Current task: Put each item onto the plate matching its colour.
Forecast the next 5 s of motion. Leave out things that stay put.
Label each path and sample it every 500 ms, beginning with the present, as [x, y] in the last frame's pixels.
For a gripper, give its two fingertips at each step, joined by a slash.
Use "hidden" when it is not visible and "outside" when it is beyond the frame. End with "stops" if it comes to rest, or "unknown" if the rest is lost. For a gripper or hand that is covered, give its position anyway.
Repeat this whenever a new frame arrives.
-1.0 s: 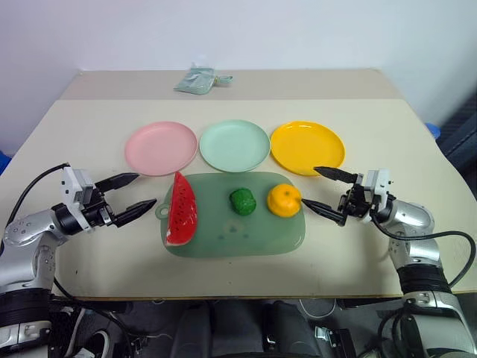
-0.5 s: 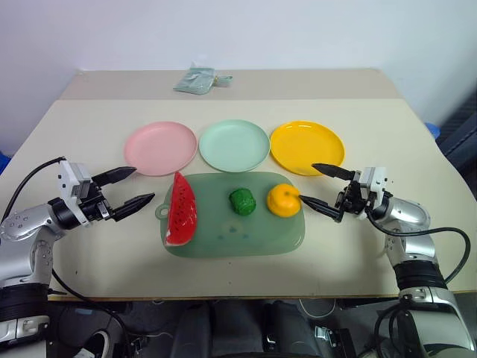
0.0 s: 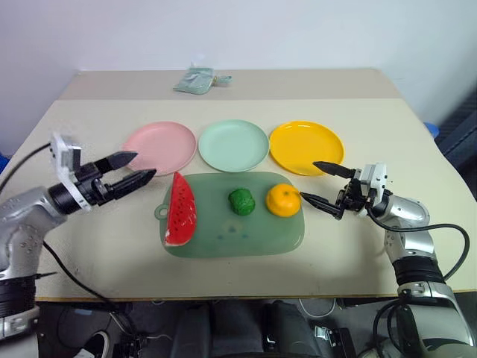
red watermelon slice: [181, 211] [181, 211] [181, 211] [178, 204] [160, 169] [142, 145] [154, 137] stops
bumpy green lime: [242, 201] [242, 201] [242, 201] [242, 201] [242, 201] [242, 201] [242, 201] [242, 201] [242, 201] [242, 190] [241, 172]
left gripper: [138, 153]/[157, 171] [157, 163]/[186, 174] [168, 179]/[198, 182] [165, 188]/[191, 191] [147, 159]/[168, 160] [130, 139]/[146, 140] [144, 132]/[165, 130] [152, 112]/[179, 120] [211, 158]/[227, 182] [231, 168]/[245, 191] [236, 162]/[254, 177]
right gripper: [312, 163]/[300, 192] [312, 164]/[299, 193] [312, 166]/[299, 195] [310, 165]/[298, 194] [304, 155]/[292, 185] [300, 145]/[287, 176] [299, 140]/[283, 170] [302, 138]/[284, 165] [300, 148]/[287, 178] [303, 158]/[292, 190] [305, 161]/[294, 193]

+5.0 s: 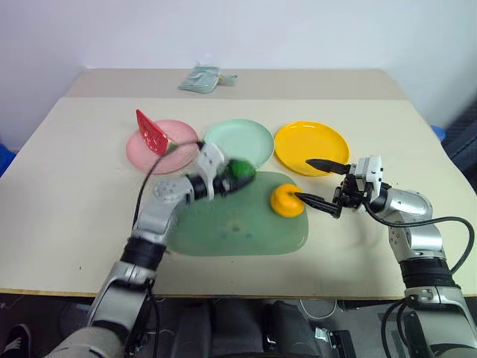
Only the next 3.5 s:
bumpy green lime: [241, 172] [228, 134] [239, 142] [234, 144] stops
round orange fruit: [284, 201] [284, 201] [284, 201] [285, 197] [288, 192] [303, 141] [302, 152] [301, 154]
left gripper: [236, 162]/[254, 177] [221, 127]/[240, 133] [230, 113]/[254, 130] [206, 177]/[215, 207] [195, 183]/[206, 216] [209, 146]/[230, 174] [203, 159]/[220, 188] [184, 172]/[197, 202]
right gripper: [305, 161]/[294, 193] [303, 133]/[285, 160] [299, 151]/[284, 178] [291, 175]/[281, 204] [293, 177]/[283, 202] [311, 129]/[293, 146] [303, 154]/[288, 180] [294, 174]/[287, 207]

